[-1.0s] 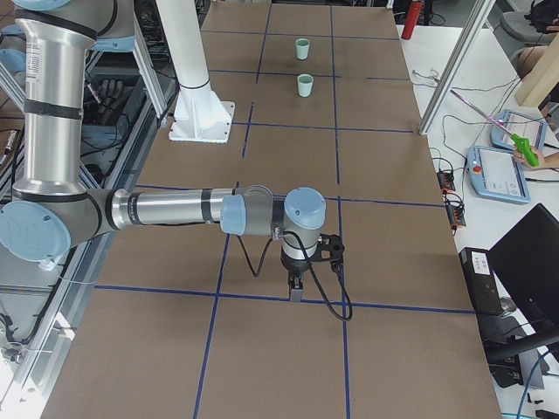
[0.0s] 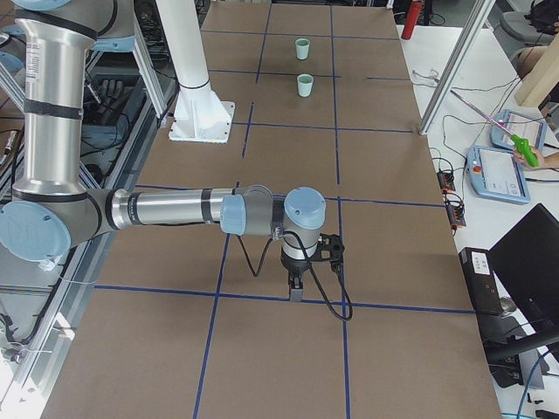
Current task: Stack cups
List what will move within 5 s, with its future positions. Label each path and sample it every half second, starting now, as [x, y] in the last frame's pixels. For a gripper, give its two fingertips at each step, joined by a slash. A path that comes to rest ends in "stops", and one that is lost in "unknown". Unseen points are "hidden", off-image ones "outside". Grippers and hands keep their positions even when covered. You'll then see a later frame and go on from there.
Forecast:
pale green cup: [302, 49] [302, 49] [302, 49] [302, 49] [302, 49] [302, 47] [303, 48] [303, 51] [304, 55] [306, 63] [307, 68]
right gripper: outside outside [309, 25]/[309, 22] [306, 35]/[306, 32] [302, 45]/[302, 42] [302, 43]/[302, 41] [302, 44]/[303, 42] [302, 46]/[303, 45] [302, 49]/[304, 48] [304, 58]/[307, 56] [306, 64]/[308, 62]

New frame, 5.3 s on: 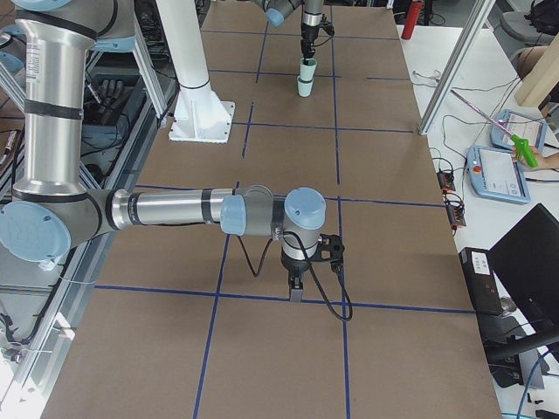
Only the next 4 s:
pale green cup: [307, 70] [306, 74] [306, 79] stops
right gripper: [306, 65]/[308, 63] [312, 55]/[314, 53] [319, 45]/[321, 43] [325, 32]/[326, 29] [328, 13]/[328, 10] outside outside outside outside

